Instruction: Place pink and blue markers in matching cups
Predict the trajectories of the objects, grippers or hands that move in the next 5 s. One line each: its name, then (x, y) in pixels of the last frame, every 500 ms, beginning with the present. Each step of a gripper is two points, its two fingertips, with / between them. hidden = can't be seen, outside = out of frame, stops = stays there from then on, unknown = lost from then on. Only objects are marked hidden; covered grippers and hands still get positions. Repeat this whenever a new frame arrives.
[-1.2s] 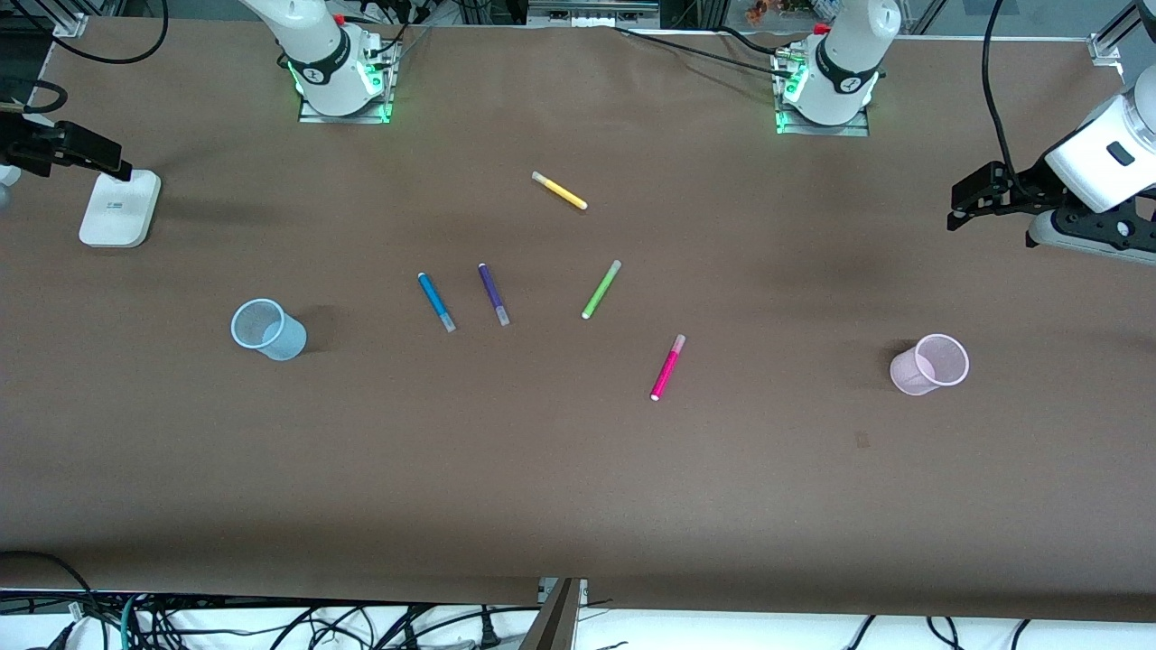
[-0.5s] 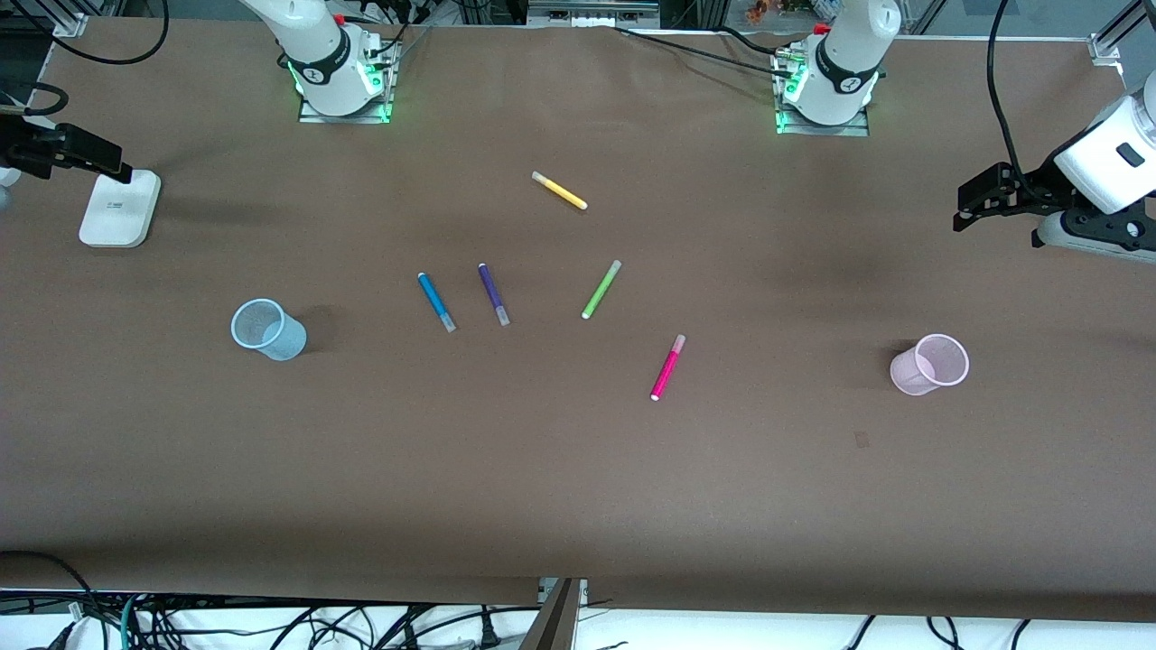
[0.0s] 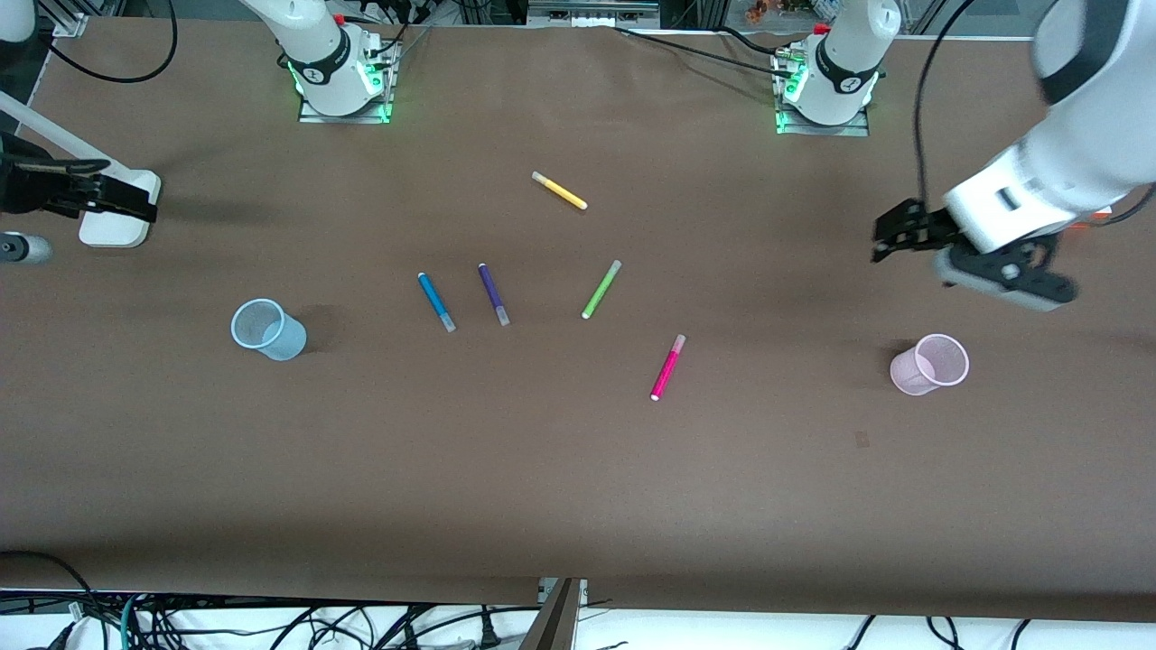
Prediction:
pink marker: (667, 367) (667, 367) (667, 367) (667, 367) (667, 367) (662, 365) (688, 364) (731, 334) (801, 296) (856, 309) hidden
robot's left gripper: (877, 257)/(943, 279) (759, 320)/(812, 343) (667, 325)/(712, 345) (658, 324)/(700, 343) (650, 328)/(683, 343) (659, 338)/(674, 345) (671, 340)/(679, 343) (739, 299)/(748, 302) (808, 238)/(818, 243) (932, 282)/(942, 287) (1016, 309)/(1025, 316)
robot's right gripper: (80, 211)/(151, 215) (140, 243)/(207, 242) (276, 308)/(334, 297) (381, 338)/(431, 320) (407, 353)/(453, 335) (418, 346)/(462, 328) (419, 335)/(462, 318) (433, 330)/(451, 322) (441, 330)/(449, 327) (353, 347)/(361, 341) (309, 348)/(313, 339)

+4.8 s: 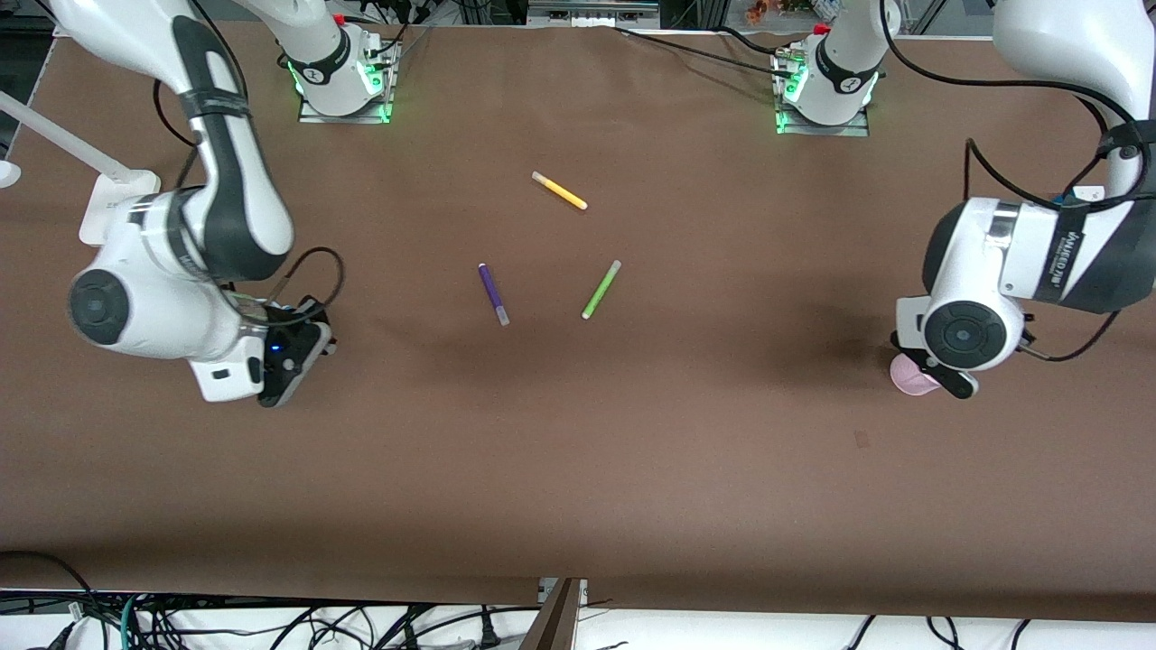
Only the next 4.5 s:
robot's left gripper: (983, 304)/(992, 310) (1007, 315)/(1015, 323) (997, 322)/(1005, 330) (990, 326)/(1000, 336) (956, 325)/(1002, 363) (905, 309)/(968, 333) (895, 279)/(962, 294) (928, 260)/(996, 271) stops
robot's right gripper: (324, 350)/(329, 341) (282, 341)/(285, 332) (268, 334)/(269, 324) (272, 338)/(273, 328) (272, 341)/(272, 324) (234, 357)/(243, 304) (185, 339)/(212, 298) (174, 298)/(231, 281) (154, 220)/(222, 214) (80, 162)/(155, 161)

